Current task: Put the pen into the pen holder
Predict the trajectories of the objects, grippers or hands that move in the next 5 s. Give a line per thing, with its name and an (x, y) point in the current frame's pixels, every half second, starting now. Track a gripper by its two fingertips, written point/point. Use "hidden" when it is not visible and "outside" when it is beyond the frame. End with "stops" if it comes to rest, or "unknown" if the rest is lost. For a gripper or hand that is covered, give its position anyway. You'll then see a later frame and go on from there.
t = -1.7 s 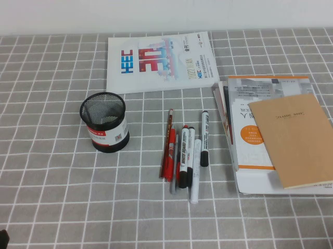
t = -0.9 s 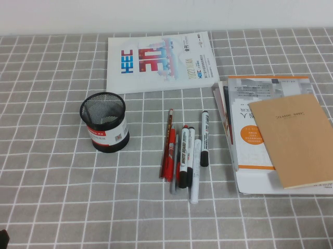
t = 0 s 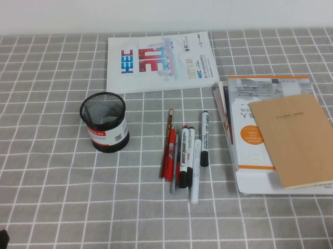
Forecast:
slim white marker with black cap: (205, 139) (205, 139) (205, 139) (205, 139) (205, 139) (205, 139) (205, 139) (205, 139) (205, 139) (206, 139) (180, 104)
dark red pencil: (166, 144) (166, 144) (166, 144) (166, 144) (166, 144) (166, 144) (166, 144) (166, 144) (164, 143) (160, 143) (159, 143)
robot's right gripper: outside outside outside outside outside (315, 164)/(315, 164) (224, 164)/(224, 164) (199, 145)/(208, 142) (204, 140)/(218, 138) (201, 148)/(213, 148) (193, 125)/(198, 125)

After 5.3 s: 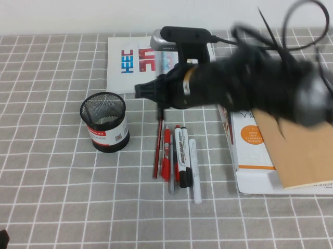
slim white marker with black cap: (160, 79) (89, 56) (103, 108) (107, 109) stops
robot's right gripper: (155, 90)/(161, 91) (86, 74)/(91, 72) (93, 99)/(108, 92) (109, 77)/(110, 77) (183, 146)/(183, 145) (298, 158)/(298, 158) outside outside outside outside outside

